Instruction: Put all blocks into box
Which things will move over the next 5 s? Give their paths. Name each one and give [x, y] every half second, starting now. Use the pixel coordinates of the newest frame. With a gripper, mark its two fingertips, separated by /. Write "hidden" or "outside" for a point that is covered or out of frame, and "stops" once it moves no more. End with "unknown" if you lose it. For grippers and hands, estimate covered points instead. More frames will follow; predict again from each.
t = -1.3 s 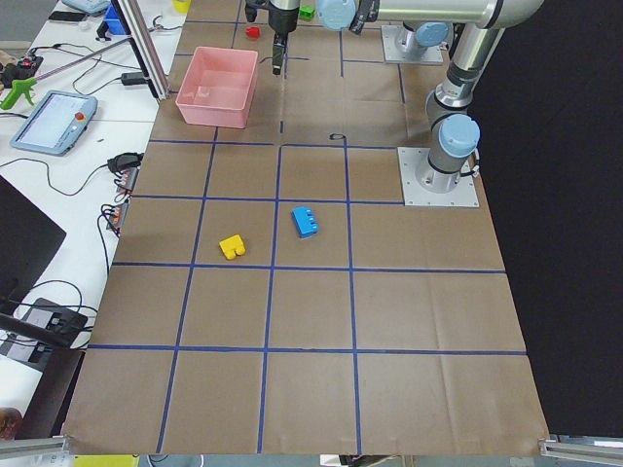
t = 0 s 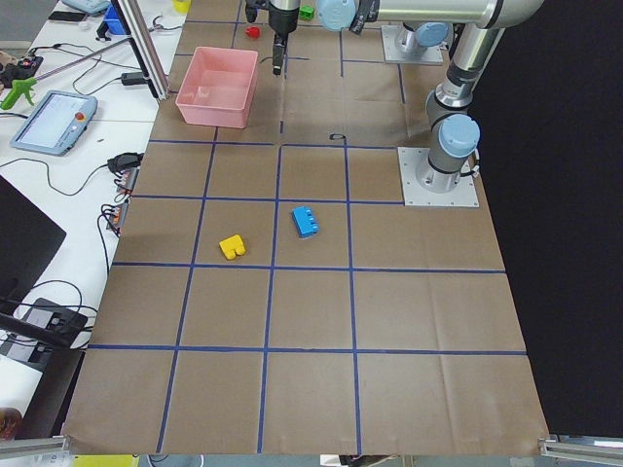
robot's left gripper: [277, 75]/[280, 55] [276, 80]/[279, 61] [272, 123]/[279, 101] [286, 171]/[302, 149] [300, 176]/[326, 160] [300, 179]/[330, 171] [293, 199]/[322, 192] [291, 209]/[318, 202] [291, 218]/[316, 211] [290, 223]/[315, 217] [290, 222]/[313, 217]
robot's right gripper: outside outside outside outside outside outside [294, 2]/outside [301, 11]/outside [305, 11]/[306, 0] [307, 14]/[309, 3] [307, 16]/[308, 5]

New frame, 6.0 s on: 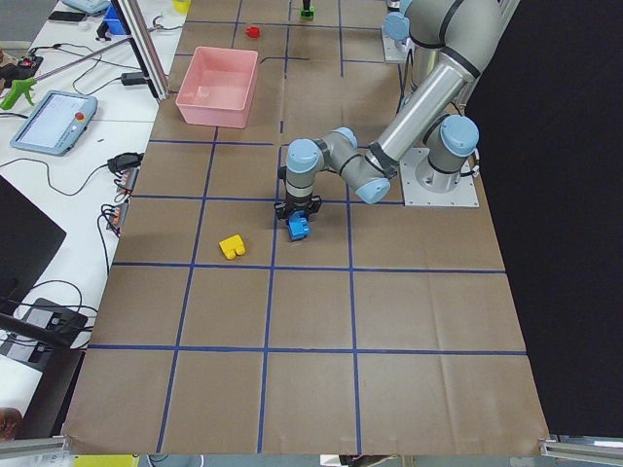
blue block: [298, 224] [276, 203] [251, 170] [230, 136] [223, 110] [216, 84] [214, 84] [216, 99] [218, 106] stops
green block: [307, 13] [306, 6] hidden hidden hidden hidden hidden [227, 80] [223, 80] stops
robot's left gripper: [288, 222]/[305, 219] [267, 206]/[286, 199] [238, 172]/[255, 162] [213, 137]/[226, 126] [204, 103]/[213, 91] [205, 79]/[212, 68] [206, 90]/[211, 79] [204, 92]/[212, 78] [200, 92]/[208, 74] [189, 113]/[199, 93] [193, 171]/[200, 147]
robot's right gripper: [309, 17]/[309, 9] [308, 14]/[309, 7] outside outside outside [225, 13]/[224, 11] [218, 38]/[217, 36] [219, 48]/[218, 46] [221, 46]/[219, 43] [223, 23]/[221, 20] [238, 3]/outside

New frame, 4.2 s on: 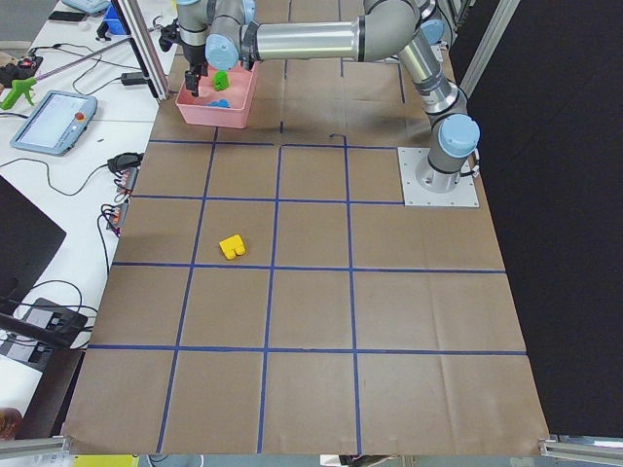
yellow block: [232, 247] [232, 247] [232, 247] [232, 247] [232, 247] [232, 247] [232, 247] [232, 247] [222, 229] [212, 209] [204, 184]
red block: hidden hidden hidden [253, 32] [253, 32] [253, 32] [252, 29] [249, 24] [245, 31] [241, 38] [239, 50]
robot's left gripper: [196, 96]/[205, 78] [187, 133]/[196, 112] [199, 193]/[204, 167] [206, 230]/[206, 202] [220, 238]/[208, 214] [234, 246]/[219, 224] [240, 251]/[226, 230] [240, 259]/[226, 238] [242, 255]/[232, 241] [234, 243]/[225, 229] [209, 188]/[203, 173]
robot's right gripper: [221, 39]/[219, 36] [228, 12]/[226, 8] [245, 4]/outside [254, 23]/[256, 11] [256, 35]/[260, 23] [259, 38]/[262, 26] [260, 37]/[261, 31] [257, 30]/[259, 26] [257, 13]/[259, 9] [252, 26]/[256, 22] [240, 59]/[246, 58]

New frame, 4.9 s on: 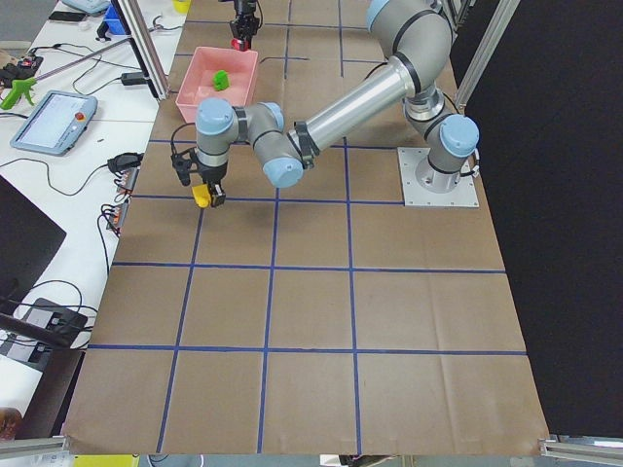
yellow block: [204, 195] [204, 154] [204, 113] [208, 99] [216, 99] stops
red block: [238, 44] [239, 69] [239, 93] [239, 102] stops
robot's left gripper: [215, 206]/[208, 190] [201, 147]/[199, 132] [206, 119]/[206, 105] [214, 97]/[216, 84] [214, 92]/[215, 79] [214, 87]/[216, 70] [240, 74]/[241, 56] [268, 65]/[268, 47] [285, 74]/[290, 56] [293, 75]/[297, 56] [291, 74]/[296, 55]
robot's right gripper: [244, 51]/[249, 49] [233, 64]/[244, 64] [230, 48]/[246, 47] [245, 17]/[254, 10] outside outside outside outside stops

